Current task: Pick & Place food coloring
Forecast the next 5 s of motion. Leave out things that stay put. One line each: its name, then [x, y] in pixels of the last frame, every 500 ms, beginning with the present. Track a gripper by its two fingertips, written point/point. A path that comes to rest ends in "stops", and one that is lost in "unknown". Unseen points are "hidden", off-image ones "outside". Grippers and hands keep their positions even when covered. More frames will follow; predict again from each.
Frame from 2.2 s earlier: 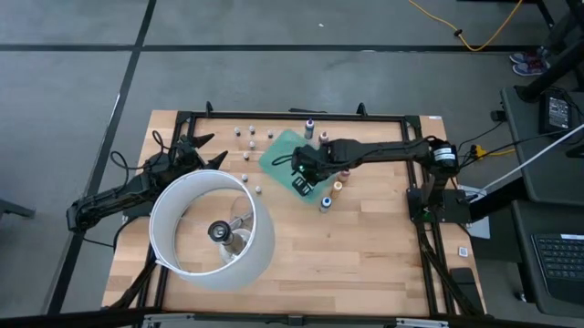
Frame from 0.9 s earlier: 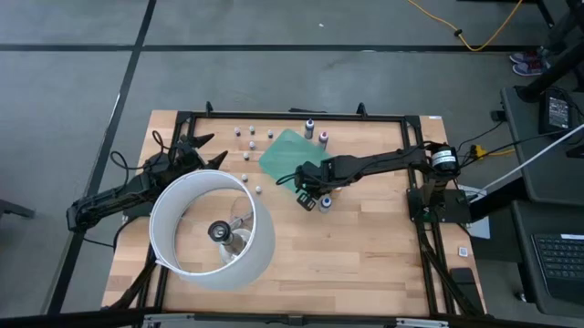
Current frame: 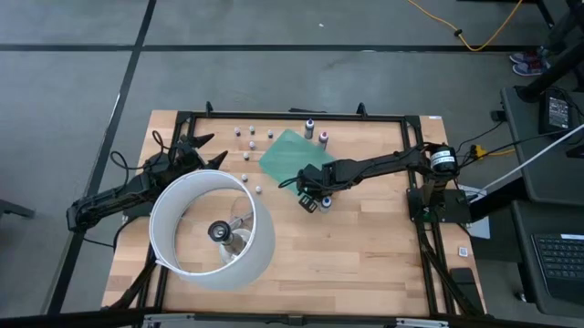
robot's right gripper: [313, 192]/[315, 190] [313, 196]/[317, 192] [315, 197]/[319, 192] [311, 190]/[315, 185] [308, 175]/[311, 168] [335, 164]/[341, 154] [345, 173]/[351, 163] stops

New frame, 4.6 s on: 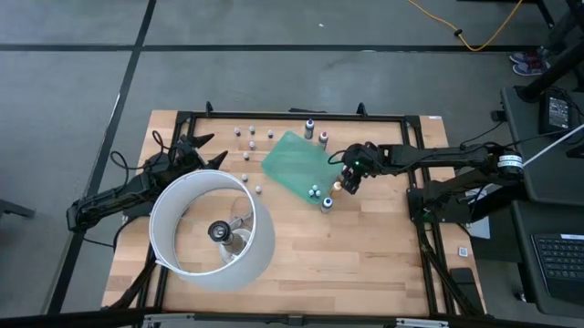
red food coloring bottle: [345, 173] [345, 173] [343, 168] [339, 160] [335, 152] hidden hidden hidden hidden hidden hidden
robot's right gripper: [343, 174]/[350, 165] [342, 175]/[348, 166] [343, 174]/[347, 169] [356, 173]/[360, 167] [343, 160]/[346, 154] [319, 143]/[322, 137] [295, 136]/[298, 130] [288, 139]/[291, 134] stops

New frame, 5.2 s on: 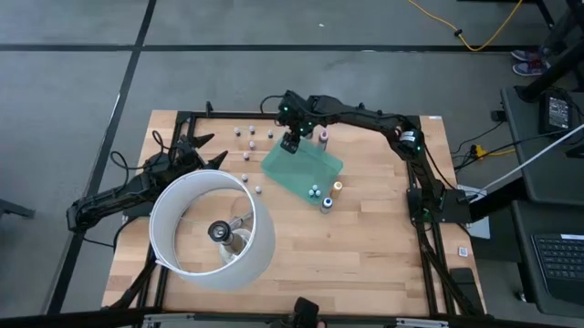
robot's right gripper: [287, 141]/[293, 132] [288, 135]/[295, 123] [327, 161]/[335, 148] [341, 186]/[350, 173] [337, 193]/[345, 180] [333, 193]/[341, 180] [332, 192]/[339, 179] [334, 190]/[337, 183] [338, 190]/[341, 184] [338, 177]/[341, 172] [316, 155]/[320, 150]

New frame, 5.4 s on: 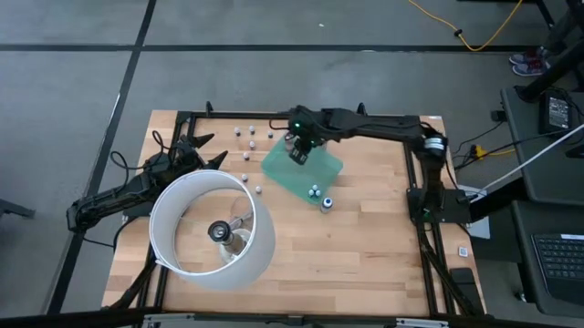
robot's right gripper: [298, 146]/[302, 141] [295, 145]/[299, 140] [295, 147]/[301, 140] [296, 144]/[303, 133] [309, 171]/[317, 154] [313, 191]/[322, 173] [322, 199]/[332, 183] [323, 207]/[333, 192] [322, 213]/[331, 197] [324, 214]/[330, 203] [328, 213]/[329, 211]

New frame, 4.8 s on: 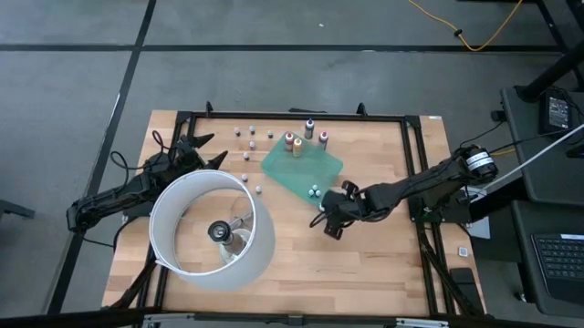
blue food coloring bottle: [324, 205] [323, 206] [321, 206] [320, 207] [320, 208] [321, 208] [324, 203] [323, 189] hidden hidden hidden
robot's right gripper: [327, 213]/[329, 207] [330, 212]/[330, 212] [332, 226]/[332, 213] [324, 219]/[321, 200] [317, 218]/[315, 199] [318, 214]/[317, 203] [326, 210]/[325, 203] [315, 174]/[316, 168] [306, 153]/[308, 148] [305, 152]/[308, 147] [305, 151]/[310, 142]

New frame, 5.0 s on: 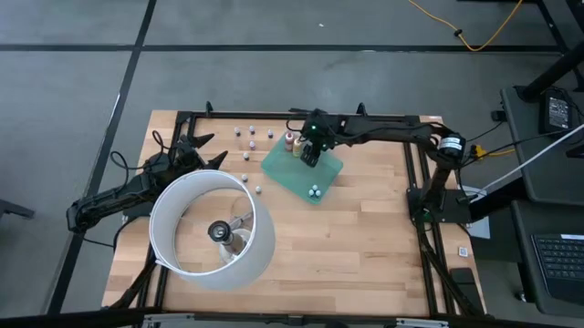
robot's right gripper: [305, 151]/[310, 142] [311, 139]/[321, 129] [318, 131]/[330, 122] [320, 142]/[330, 132] [317, 142]/[326, 132] [318, 144]/[325, 136] [319, 142]/[324, 137] [328, 140]/[332, 134] [332, 145]/[336, 138] [320, 155]/[324, 148] [315, 159]/[319, 153]

